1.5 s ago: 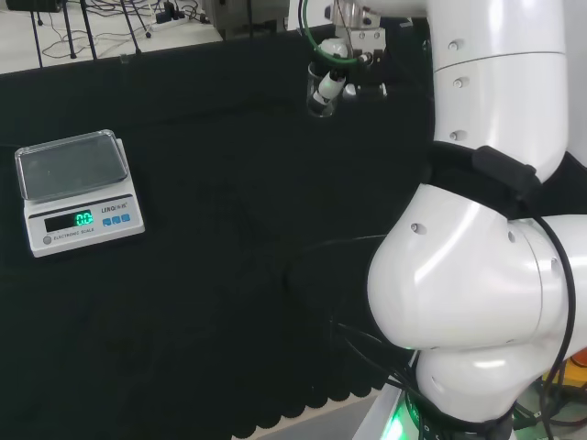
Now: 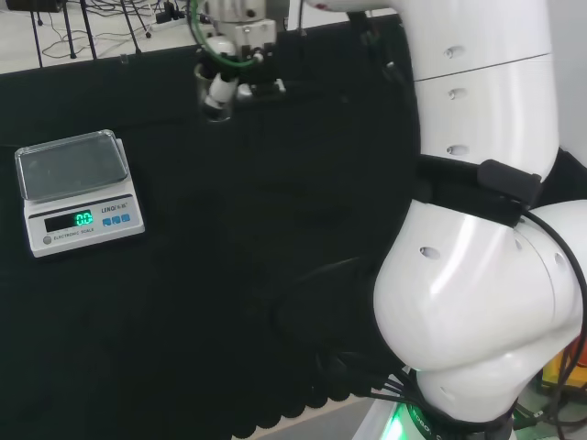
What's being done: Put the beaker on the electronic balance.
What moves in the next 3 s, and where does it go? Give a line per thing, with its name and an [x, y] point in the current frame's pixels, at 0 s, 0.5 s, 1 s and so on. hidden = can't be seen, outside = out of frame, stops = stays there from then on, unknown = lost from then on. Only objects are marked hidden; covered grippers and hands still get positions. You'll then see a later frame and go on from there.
clear glass beaker: [215, 93] [153, 106] [111, 119] [98, 130] [86, 141] [84, 145] [84, 146]
robot's hand: [205, 98] [137, 108] [97, 128] [84, 138] [73, 146] [71, 152] [49, 121]

